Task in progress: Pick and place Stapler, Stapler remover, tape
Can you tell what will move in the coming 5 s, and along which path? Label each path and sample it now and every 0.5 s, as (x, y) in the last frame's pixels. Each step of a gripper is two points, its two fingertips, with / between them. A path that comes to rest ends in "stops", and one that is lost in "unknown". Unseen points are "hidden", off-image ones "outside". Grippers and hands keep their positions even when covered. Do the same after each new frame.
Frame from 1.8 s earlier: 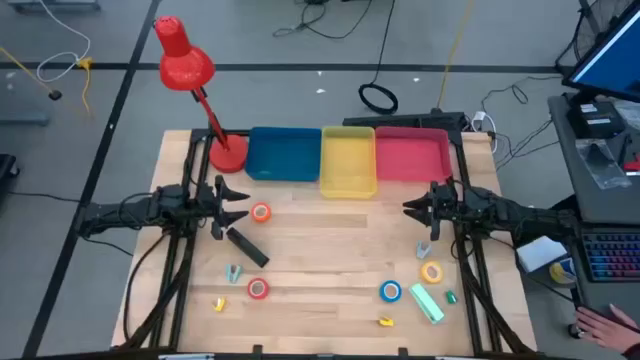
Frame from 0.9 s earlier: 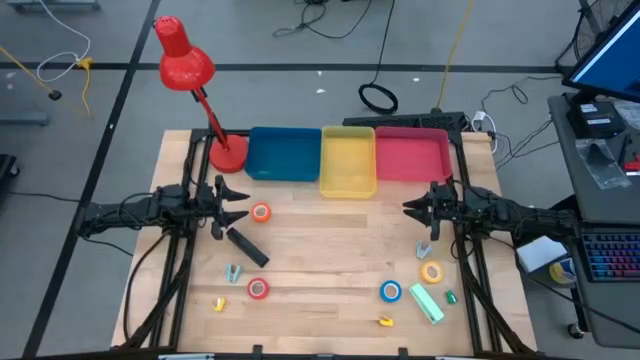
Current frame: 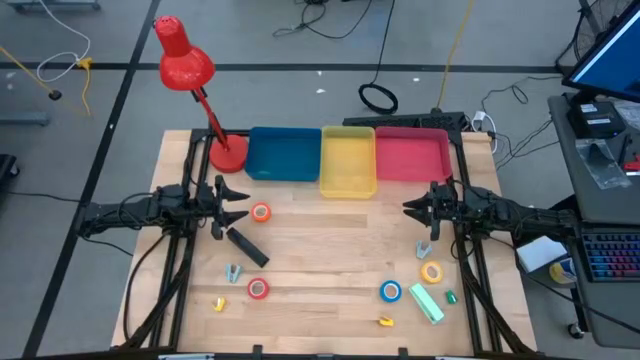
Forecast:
robot's left gripper: (251, 198)/(251, 213) (251, 198)/(251, 213) (251, 198)/(251, 213) (251, 198)/(251, 213) (246, 187)/(244, 198) (253, 189)/(251, 201) (269, 196)/(275, 206) (267, 201)/(277, 207) (249, 205)/(262, 208) stops
robot's right gripper: (401, 213)/(402, 207) (401, 210)/(402, 205) (405, 199)/(405, 194) (407, 194)/(407, 189) stops

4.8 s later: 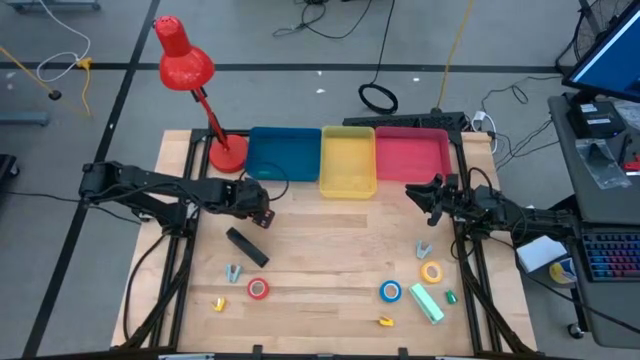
orange tape roll: (261, 212) (262, 212) (262, 212) (263, 212) (296, 202) (311, 184) stops
robot's left gripper: (251, 206)/(264, 212) (246, 204)/(259, 211) (249, 211)/(259, 216) (257, 214)/(259, 215) (302, 197)/(303, 197) (317, 182)/(317, 182) (318, 180)/(319, 180) (319, 183)/(319, 182) stops
robot's right gripper: (406, 190)/(406, 186) (406, 190)/(406, 186) (405, 191)/(406, 187) (405, 191)/(406, 187) (407, 189)/(406, 184) (376, 187)/(376, 183) (349, 185)/(350, 175) (330, 184)/(334, 165) (320, 184)/(323, 166) (313, 183)/(316, 166) (314, 181)/(316, 169)

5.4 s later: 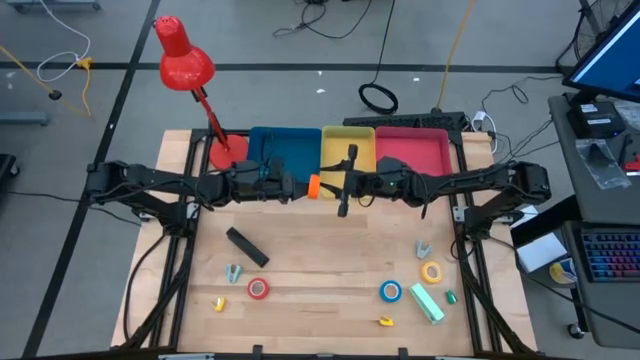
orange tape roll: (314, 187) (315, 184) (349, 163) hidden hidden hidden hidden hidden hidden (432, 150) (432, 150)
robot's left gripper: (318, 188)/(319, 188) (317, 187)/(318, 186) (313, 180)/(317, 178) (311, 180)/(317, 179) (311, 179)/(317, 178) (311, 179)/(317, 178) (312, 182)/(317, 182) (312, 183)/(318, 183) (311, 182)/(317, 186) (309, 194)/(315, 202) (308, 193)/(315, 202)
robot's right gripper: (314, 178)/(316, 168) (316, 174)/(317, 172) (353, 155)/(353, 154) (416, 139)/(417, 137) (437, 139)/(438, 138) (434, 142)/(436, 140) (432, 147)/(435, 145) (430, 147)/(437, 142) (414, 158)/(420, 155) (417, 195)/(421, 193) (441, 225)/(447, 224)

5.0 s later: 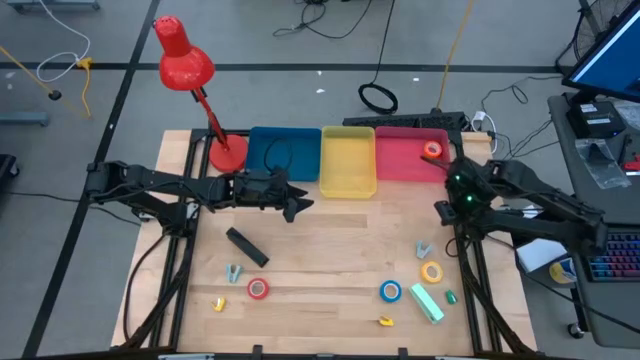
red tape roll: (258, 288) (258, 288) (258, 288) (258, 288) (258, 288) (258, 288) hidden hidden hidden (310, 244) (339, 210)
robot's left gripper: (308, 193)/(315, 202) (295, 231)/(300, 241) (259, 275)/(270, 281) (264, 284)/(273, 287) (260, 294)/(268, 294) (262, 291)/(271, 291) (262, 293)/(272, 295) (258, 289)/(268, 292) (276, 297)/(278, 298) (318, 238)/(319, 239) (348, 210)/(347, 210)
robot's right gripper: (441, 225)/(446, 224) (423, 217)/(426, 215) (413, 208)/(416, 206) (401, 186)/(403, 182) (398, 189)/(400, 185) (398, 190)/(400, 185) (398, 190)/(400, 185) (398, 190)/(400, 185) (398, 189)/(400, 185) (395, 177)/(396, 173) (382, 192)/(380, 185)

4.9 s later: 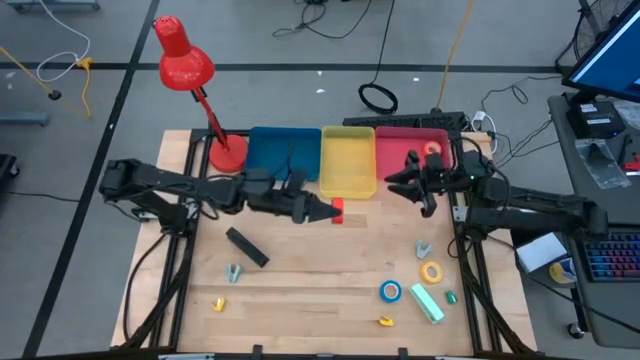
red tape roll: (337, 211) (348, 204) (348, 201) (348, 198) (348, 197) (349, 198) (362, 174) (389, 153) hidden hidden hidden
robot's left gripper: (343, 213)/(343, 213) (353, 204)/(352, 204) (352, 202)/(352, 203) (353, 203)/(353, 204) (353, 199)/(353, 200) (353, 198)/(353, 200) (351, 206)/(352, 210) (348, 203)/(352, 209) stops
robot's right gripper: (387, 186)/(385, 180) (369, 199)/(367, 191) (360, 195)/(353, 182) (355, 196)/(348, 184) (348, 198)/(343, 187) (345, 195)/(344, 193) (353, 176)/(353, 174) (399, 144)/(401, 143) (423, 148)/(424, 147) (434, 156)/(436, 155) (426, 158)/(428, 157)

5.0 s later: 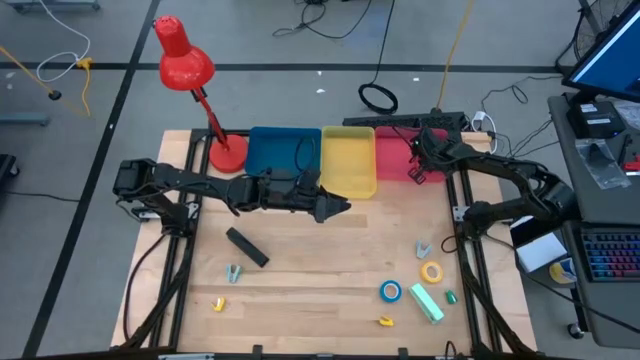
robot's left gripper: (348, 199)/(352, 205) (347, 197)/(352, 202) (347, 197)/(352, 203) (347, 197)/(352, 203) (348, 198)/(352, 203) (348, 198)/(352, 204) (348, 208)/(350, 217) (343, 231)/(344, 242) (340, 249)/(340, 261) (336, 259)/(335, 272) (331, 266)/(330, 281)
robot's right gripper: (426, 158)/(428, 157) (415, 148)/(417, 147) (413, 148)/(415, 147) (417, 147)/(419, 146) (414, 148)/(420, 143) (412, 148)/(420, 141) (405, 194)/(407, 189) (409, 217)/(410, 213) (404, 229)/(404, 223) (401, 273)/(401, 264) (396, 286)/(397, 276)

